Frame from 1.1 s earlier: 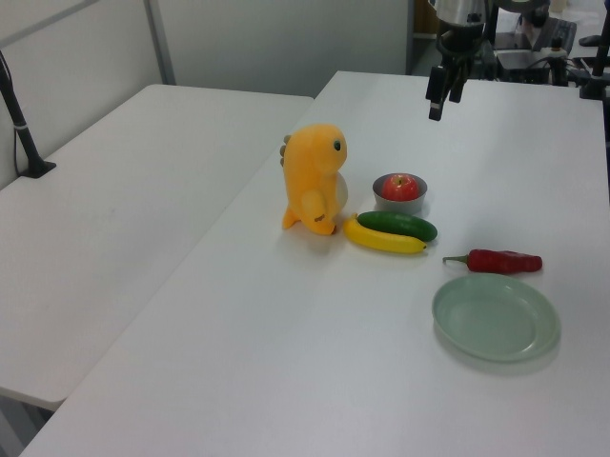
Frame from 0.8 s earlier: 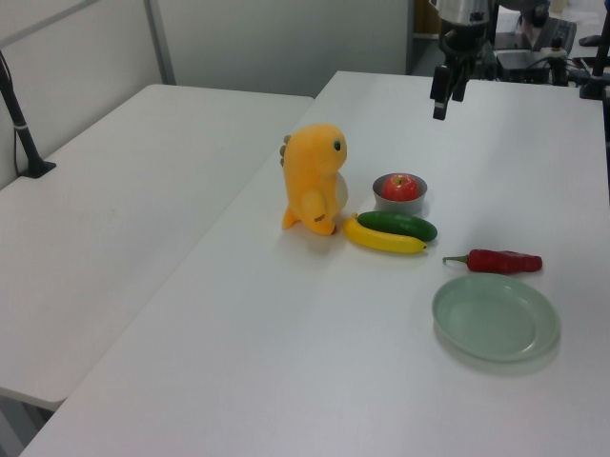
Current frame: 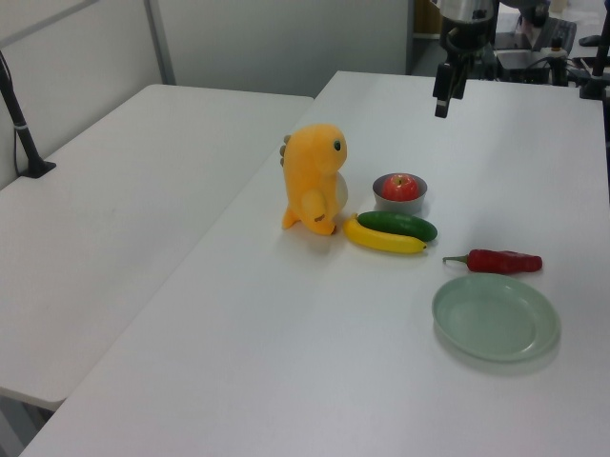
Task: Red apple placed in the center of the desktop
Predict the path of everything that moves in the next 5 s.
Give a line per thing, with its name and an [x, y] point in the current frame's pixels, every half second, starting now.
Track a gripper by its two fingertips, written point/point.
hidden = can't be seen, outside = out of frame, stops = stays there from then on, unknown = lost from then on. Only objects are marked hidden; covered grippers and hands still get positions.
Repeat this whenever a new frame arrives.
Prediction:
red apple: [400, 191] [400, 191] [400, 191] [400, 191] [400, 191] [400, 191] [399, 187] [425, 151] [457, 168] [469, 186] [463, 195]
gripper: [456, 98]/[440, 116] [431, 109]/[415, 126] [419, 140]/[405, 160] [413, 162]/[401, 185] [411, 169]/[399, 192] [410, 174]/[401, 195] [408, 173]/[401, 191] [430, 136]/[426, 154] [462, 151]/[462, 168] [474, 174]/[474, 192] [465, 179]/[466, 197]

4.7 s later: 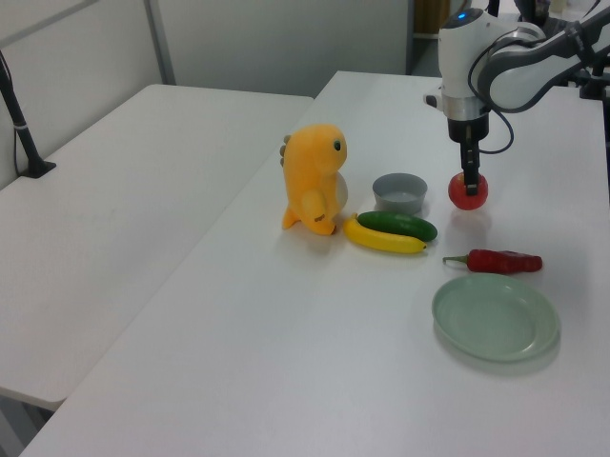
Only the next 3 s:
red apple: [468, 191] [459, 198] [451, 201] [447, 203] stops
gripper: [471, 175]/[472, 193] [462, 182]/[463, 200] [451, 186]/[453, 204] [450, 183]/[452, 206] [442, 140]/[439, 163] [441, 78]/[416, 89] [438, 88]/[419, 101]

